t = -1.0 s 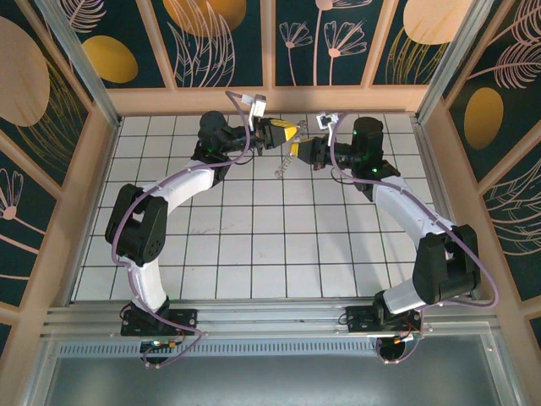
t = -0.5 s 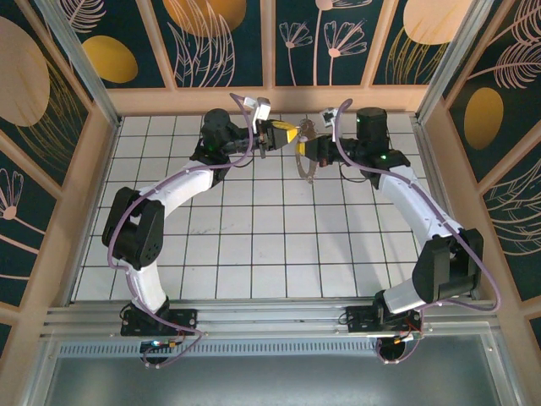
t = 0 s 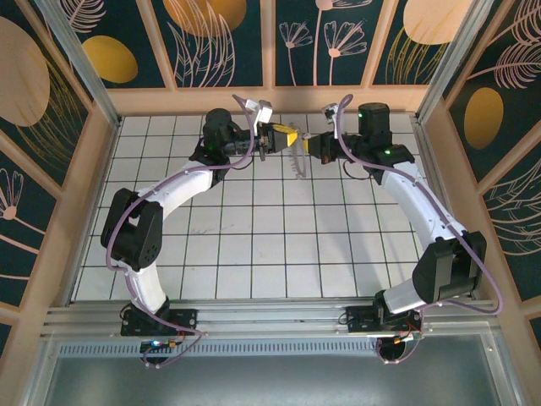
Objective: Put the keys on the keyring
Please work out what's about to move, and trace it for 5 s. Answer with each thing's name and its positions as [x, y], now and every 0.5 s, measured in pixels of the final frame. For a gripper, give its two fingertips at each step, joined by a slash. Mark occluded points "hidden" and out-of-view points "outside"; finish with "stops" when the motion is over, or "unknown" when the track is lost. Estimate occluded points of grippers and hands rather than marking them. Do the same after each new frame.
metal keyring plate with rings: [298, 151] [298, 154] [299, 156] [299, 159] [297, 160] [297, 158] [294, 153] [279, 148] [270, 171] [267, 184] [267, 184]
key with purple tag: [305, 141] [302, 143] [303, 141] [304, 139] [302, 139] [302, 139] [303, 135] [290, 137] [283, 187] [271, 209] [265, 208]
robot's left gripper: [296, 134]/[296, 134] [295, 136]/[295, 136] [295, 139]/[295, 139] [295, 139]/[295, 139] [296, 139]/[296, 140] [295, 139]/[295, 139] [287, 135]/[291, 140] [271, 125]/[276, 130] [269, 129]/[275, 134] [269, 135]/[275, 139] [251, 140]/[267, 150]
robot's right gripper: [304, 144]/[304, 143] [299, 144]/[299, 143] [305, 144]/[305, 144] [301, 139]/[302, 139] [308, 142]/[308, 142] [300, 139]/[300, 139] [304, 135]/[304, 135] [286, 128]/[286, 128] [280, 190]/[280, 190] [266, 215]/[274, 214] [300, 177]/[319, 176]

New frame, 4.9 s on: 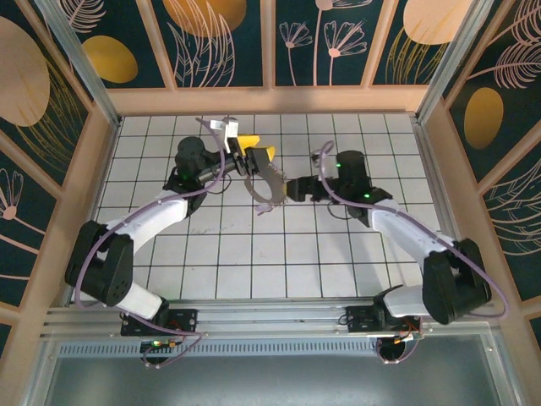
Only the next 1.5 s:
robot's left gripper: [259, 139]/[273, 148] [193, 150]/[223, 157] [143, 187]/[175, 182] [148, 186]/[177, 183]
robot's right gripper: [284, 187]/[301, 183] [367, 161]/[395, 171] [373, 180]/[401, 188] [367, 183]/[396, 188]

